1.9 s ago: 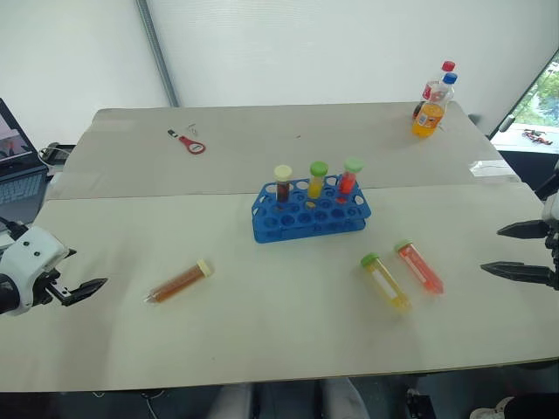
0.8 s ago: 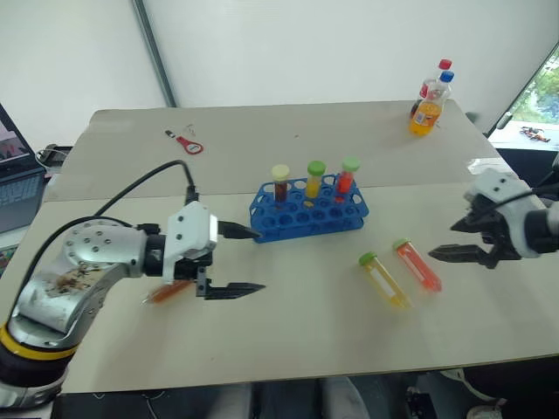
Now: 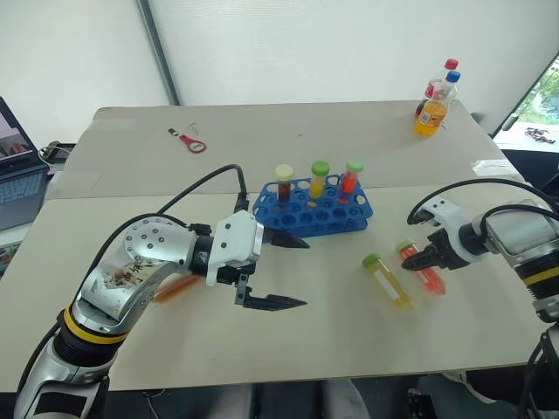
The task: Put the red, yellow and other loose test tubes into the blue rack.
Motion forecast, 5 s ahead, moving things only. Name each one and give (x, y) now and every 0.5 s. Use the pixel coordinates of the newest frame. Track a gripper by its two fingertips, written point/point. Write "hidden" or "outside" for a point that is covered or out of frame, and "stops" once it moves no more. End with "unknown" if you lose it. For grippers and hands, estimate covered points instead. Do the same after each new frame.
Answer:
red test tube with green cap: (421, 267) (424, 258) (385, 222) (347, 185) (358, 184) (353, 185) (347, 186) (352, 199) (353, 203) (357, 203) (360, 203)
left gripper: (307, 303)/(310, 246) (302, 290)/(298, 238) (295, 275)/(285, 229) (287, 261)/(273, 219) (288, 263)/(273, 221) (293, 257)/(277, 212) (295, 254)/(278, 211) (298, 252)/(281, 210) (281, 278)/(270, 232) (282, 306)/(279, 255) (282, 311)/(281, 260)
right gripper: (401, 265)/(424, 251) (405, 255)/(423, 242) (370, 217)/(389, 207) (335, 179)/(355, 172) (346, 177)/(366, 171) (341, 178)/(361, 172) (337, 179)/(357, 174) (343, 191)/(377, 179) (364, 226)/(400, 206) (363, 268)/(393, 250) (366, 277)/(387, 262)

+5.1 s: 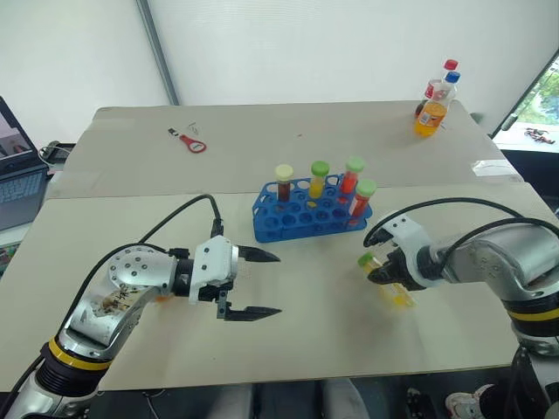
yellow test tube with green cap: (385, 280) (321, 197) (320, 193) (319, 189) (318, 191) (317, 194) (315, 207) (314, 207) (320, 207) stops
left gripper: (282, 311)/(280, 260) (267, 255)/(253, 212) (266, 254)/(252, 212) (266, 253)/(252, 211) (266, 254)/(253, 212) (269, 252)/(254, 209) (267, 249)/(251, 209) (180, 260)/(168, 223) (194, 286)/(182, 253) (199, 286)/(190, 260) (199, 279)/(192, 264)
right gripper: (367, 277)/(386, 263) (307, 191)/(330, 184) (307, 186)/(329, 182) (307, 181)/(328, 179) (307, 182)/(328, 183) (307, 185)/(329, 188) (297, 211)/(328, 199) (305, 261)/(327, 228) (295, 301)/(305, 258) (296, 311)/(304, 267) (302, 311)/(310, 267)

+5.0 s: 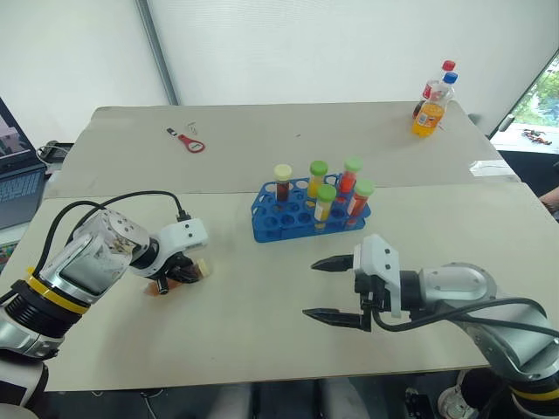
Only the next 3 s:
brown test tube with cream cap: (177, 279) (227, 199) (285, 182) (302, 190) (303, 196) (299, 202) (295, 208)
left gripper: (199, 279)/(192, 264) (247, 200)/(236, 182) (301, 172)/(285, 161) (319, 180)/(301, 171) (312, 192)/(293, 178) (295, 208)/(273, 187) (278, 223)/(253, 196)
right gripper: (302, 311)/(310, 267) (329, 293)/(341, 251) (341, 263)/(365, 227) (348, 265)/(375, 234) (351, 265)/(380, 235) (353, 262)/(382, 233) (355, 259)/(384, 230)

